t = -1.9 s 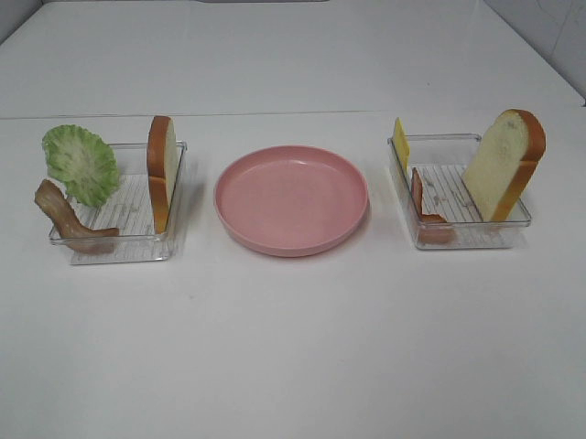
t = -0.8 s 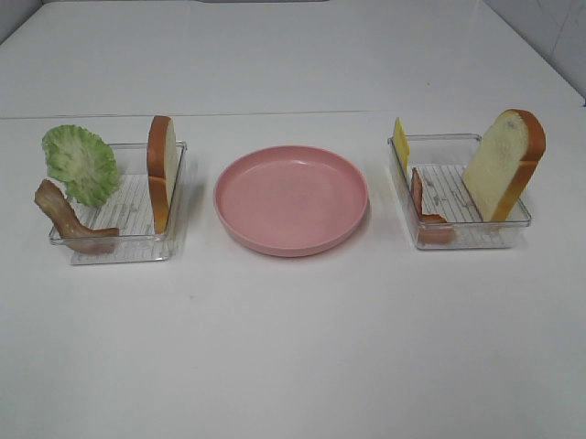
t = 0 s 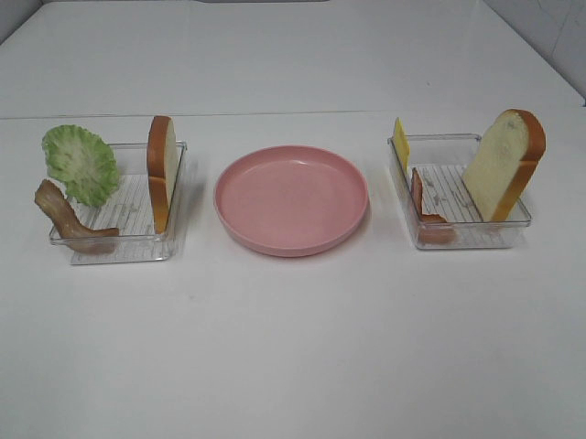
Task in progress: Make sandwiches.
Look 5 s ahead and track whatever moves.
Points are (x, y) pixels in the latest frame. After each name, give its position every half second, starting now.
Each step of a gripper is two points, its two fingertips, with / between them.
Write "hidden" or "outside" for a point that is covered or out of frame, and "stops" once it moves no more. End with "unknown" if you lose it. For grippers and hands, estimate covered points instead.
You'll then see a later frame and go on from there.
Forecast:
slice of bread: (162, 174) (162, 174) (162, 174) (162, 174) (162, 174) (162, 174) (160, 175) (159, 176) (148, 125) (219, 107) (265, 136)
left black gripper: outside outside outside (51, 90)/(128, 84) (82, 109)/(158, 109) (120, 143)/(187, 147) (137, 154)/(178, 160) (140, 151)/(168, 161) (122, 94)/(153, 105) (188, 86)/(215, 89) (232, 121)/(258, 118)

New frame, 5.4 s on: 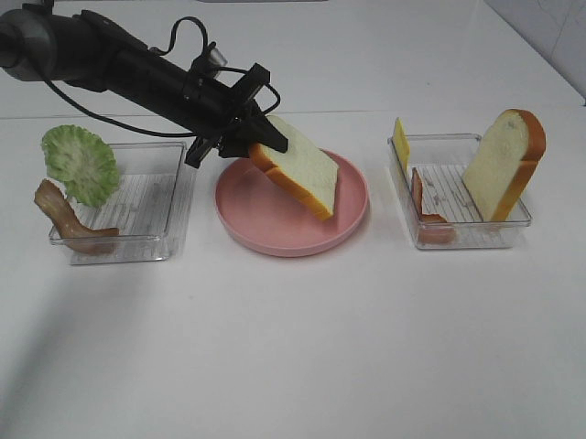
slice of bread: (294, 166) (293, 175) (292, 183) (290, 191) (286, 198) stops
green lettuce leaf: (81, 165) (81, 165) (81, 165) (81, 165) (81, 165) (81, 165) (81, 165) (81, 165) (81, 165) (84, 157) (90, 143)
left black gripper: (261, 155)/(287, 150) (254, 160)/(292, 150) (248, 165)/(297, 149) (231, 146)/(283, 132) (206, 110)/(256, 103) (157, 66)/(209, 63) (90, 34)/(146, 31) (30, 74)/(88, 69) (29, 131)/(85, 125) (49, 143)/(95, 140) (65, 130)/(97, 131)

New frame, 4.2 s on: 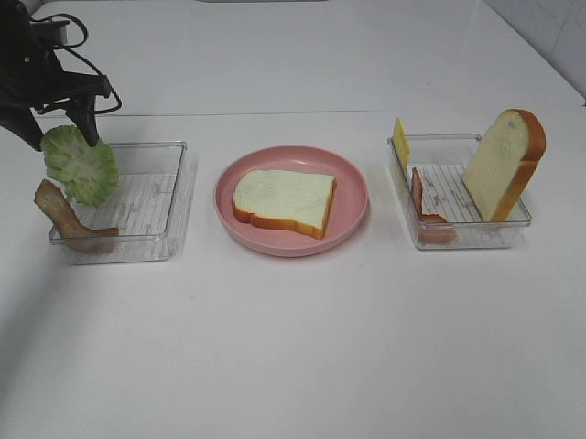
green lettuce leaf: (81, 165) (86, 151) (92, 138) (104, 124) (211, 99) (277, 113) (294, 170) (298, 193) (291, 194) (285, 195) (285, 195)
left black gripper: (39, 151)/(93, 145) (55, 138)/(96, 137) (71, 125)/(98, 128) (93, 111)/(107, 118) (201, 88)/(215, 93) (265, 102)/(279, 106) (281, 159)/(294, 164) (272, 172)/(291, 177) (246, 157)/(278, 162) (221, 143)/(265, 146) (156, 125)/(203, 127)

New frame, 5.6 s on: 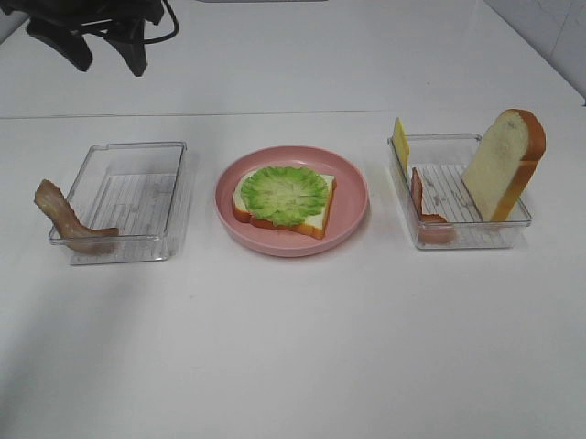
bacon strip: (71, 223) (71, 223) (71, 223) (71, 223) (71, 223) (72, 223) (78, 209) (98, 170) (211, 110) (315, 123) (322, 165)
left black gripper: (85, 70)/(139, 76) (0, 111)/(49, 114) (0, 171)/(17, 170) (1, 192)/(56, 195) (21, 205)/(62, 205) (38, 211)/(61, 210) (57, 194)/(65, 194) (88, 152)/(96, 152) (193, 95)/(202, 92) (299, 112)/(308, 108) (311, 155)/(320, 151)

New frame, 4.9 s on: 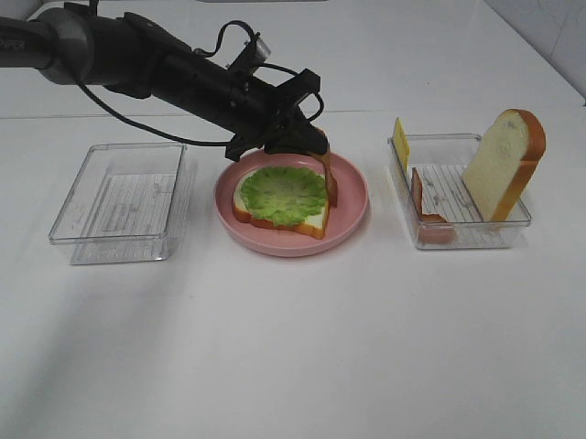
bacon strip: (326, 165) (298, 172) (287, 188) stops
left black gripper: (318, 155)/(327, 151) (273, 162)/(282, 159) (248, 177)/(276, 168) (199, 145)/(253, 133) (134, 79)/(201, 77) outside outside outside outside outside outside

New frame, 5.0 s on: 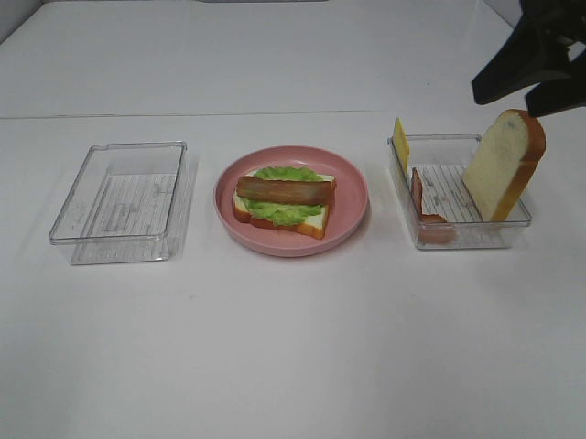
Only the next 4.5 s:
bacon strip: (427, 214) (427, 214) (427, 214) (426, 207) (425, 192) (383, 138) (321, 90) (242, 126) (242, 153) (263, 174)
right black gripper: (476, 100)/(530, 113) (416, 146)/(466, 152) (393, 178)/(436, 180) (398, 183)/(428, 183) (409, 165)/(422, 165) (388, 104)/(395, 107) (329, 52)/(334, 58) (245, 88)/(249, 94) (257, 125)/(261, 129) (293, 158)/(299, 161)

